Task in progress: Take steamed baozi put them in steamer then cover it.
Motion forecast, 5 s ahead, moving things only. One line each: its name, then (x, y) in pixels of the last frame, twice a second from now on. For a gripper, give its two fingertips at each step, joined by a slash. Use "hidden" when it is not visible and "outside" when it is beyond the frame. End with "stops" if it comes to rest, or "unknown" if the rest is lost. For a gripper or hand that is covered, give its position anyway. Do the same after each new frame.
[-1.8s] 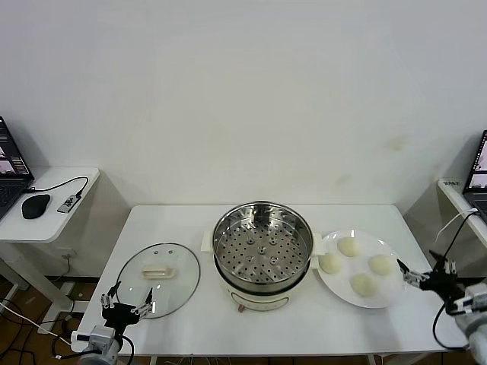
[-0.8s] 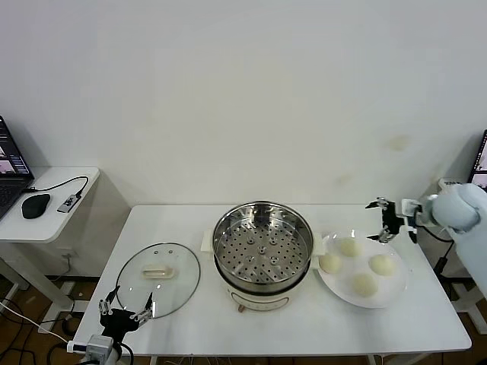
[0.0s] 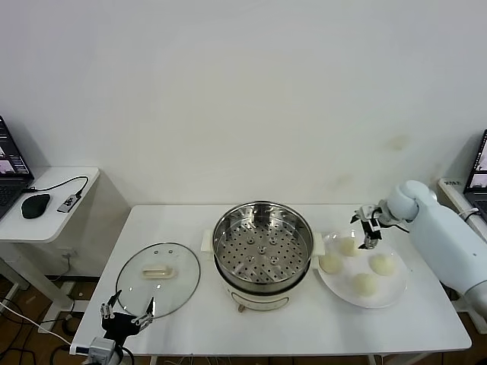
white baozi: (349, 246) (349, 246) (349, 246) (350, 246) (350, 245) (346, 227) (332, 203) (296, 193) (271, 204) (265, 213) (261, 219)
robot's right gripper: (353, 226)/(359, 250) (351, 232)/(357, 255) (353, 235)/(358, 258) (353, 237)/(357, 257) (355, 236)/(359, 253) (353, 214)/(357, 231) (327, 186)/(332, 203) (285, 187)/(298, 204) (263, 199)/(282, 208) (257, 210)/(277, 216) (254, 215)/(272, 220)

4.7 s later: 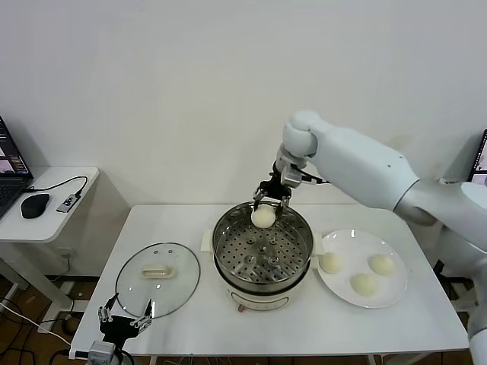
robot's left gripper: (119, 292)/(152, 299) (119, 293)/(152, 299) (121, 293)/(153, 299) (121, 293)/(153, 299) (123, 291)/(155, 298) (126, 290)/(158, 298) (127, 295)/(159, 302) (126, 299)/(158, 306) (126, 302)/(158, 309) stops
robot's right gripper: (255, 213)/(274, 218) (254, 217)/(272, 222) (253, 221)/(272, 225) (250, 213)/(276, 222) (272, 195)/(297, 213) (329, 188)/(344, 214) (349, 212)/(357, 239) (338, 234)/(343, 259) (332, 244)/(337, 269) (331, 249)/(336, 273) (330, 251)/(335, 275)

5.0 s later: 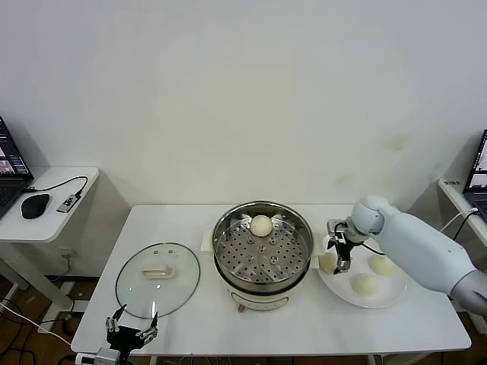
white baozi: (330, 263) (330, 263) (336, 244) (322, 220) (288, 209) (259, 223) (249, 236) (240, 247) stops
robot's left gripper: (127, 304)/(159, 311) (128, 304)/(159, 311) (129, 299)/(161, 306) (122, 293)/(154, 301) (124, 287)/(156, 294) (125, 286)/(158, 293) (125, 285)/(158, 292) (127, 285)/(160, 292) (126, 287)/(159, 294) (128, 289)/(160, 295) (131, 297)/(163, 303)
robot's right gripper: (330, 251)/(335, 275) (333, 255)/(336, 273) (341, 237)/(344, 255) (324, 199)/(329, 219) (281, 202)/(286, 221) (253, 222)/(259, 241) (243, 236)/(248, 254) (240, 238)/(245, 257) (247, 220)/(254, 245) (309, 203)/(318, 230) (355, 226)/(364, 253)

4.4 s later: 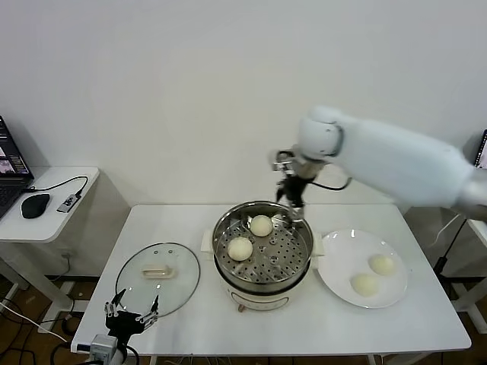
white baozi: (364, 284) (364, 284) (364, 284) (364, 284) (364, 284) (364, 284) (365, 283) (368, 278) (344, 245) (309, 221) (281, 235)
robot's left gripper: (127, 289)/(159, 295) (131, 296)/(163, 301) (130, 302)/(162, 307) (131, 304)/(163, 310) (131, 306)/(163, 312) (133, 306)/(165, 312) (134, 306)/(165, 312) (134, 304)/(165, 310) (129, 297)/(161, 302) (122, 294)/(155, 298) (122, 293)/(156, 297)
robot's right gripper: (294, 203)/(303, 229) (350, 220)/(360, 247) (362, 249)/(371, 276) (363, 264)/(372, 290) (363, 269)/(373, 295) (366, 273)/(375, 300) (366, 277)/(373, 297) (370, 272)/(376, 289) (347, 227)/(354, 244) (298, 214)/(313, 227) (270, 233)/(290, 239)

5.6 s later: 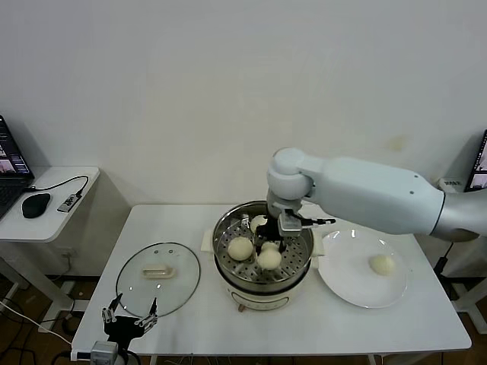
white baozi: (269, 259) (268, 262) (267, 265) stops
white baozi: (382, 265) (382, 265) (382, 265) (382, 265) (382, 265) (382, 265) (382, 265) (382, 265) (382, 265) (382, 265) (376, 252)
robot's left gripper: (123, 293)/(157, 297) (124, 294)/(158, 298) (125, 294)/(158, 299) (129, 292)/(161, 297) (132, 293)/(164, 299) (132, 299)/(164, 305) (129, 303)/(160, 309) (129, 304)/(160, 310) (129, 305)/(160, 311) stops
robot's right gripper: (260, 257)/(281, 257) (258, 267)/(278, 267) (253, 266)/(280, 268) (260, 234)/(291, 248) (337, 209)/(353, 237) (375, 217)/(381, 243) (385, 231)/(390, 257) (384, 246)/(390, 271) (381, 251)/(388, 276) (382, 253)/(389, 278) (381, 255)/(386, 273)

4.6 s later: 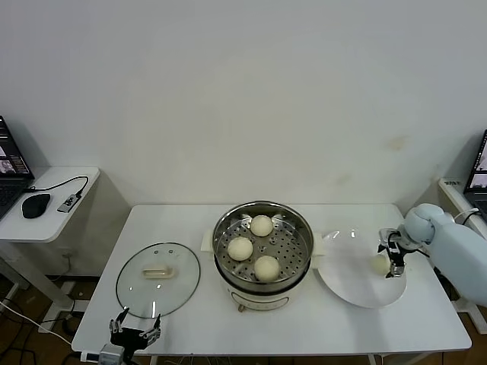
white baozi: (382, 265) (374, 249) (366, 233) (324, 209) (295, 217) (287, 234) (289, 241) stops
robot's left gripper: (130, 308)/(161, 314) (130, 309)/(161, 315) (128, 300)/(159, 306) (119, 293)/(152, 299) (118, 291)/(151, 296) (115, 291)/(148, 296) (114, 289)/(148, 294) (115, 288)/(149, 293) (116, 282)/(149, 283) (119, 281)/(153, 280) (114, 271)/(148, 273)
robot's right gripper: (382, 253)/(388, 278) (381, 254)/(386, 272) (366, 227)/(371, 245) (321, 198)/(326, 218) (291, 210)/(296, 228) (286, 227)/(291, 245) (287, 234)/(293, 252) (291, 219)/(297, 245) (302, 175)/(297, 203) (320, 155)/(299, 179) (396, 201)/(367, 204)

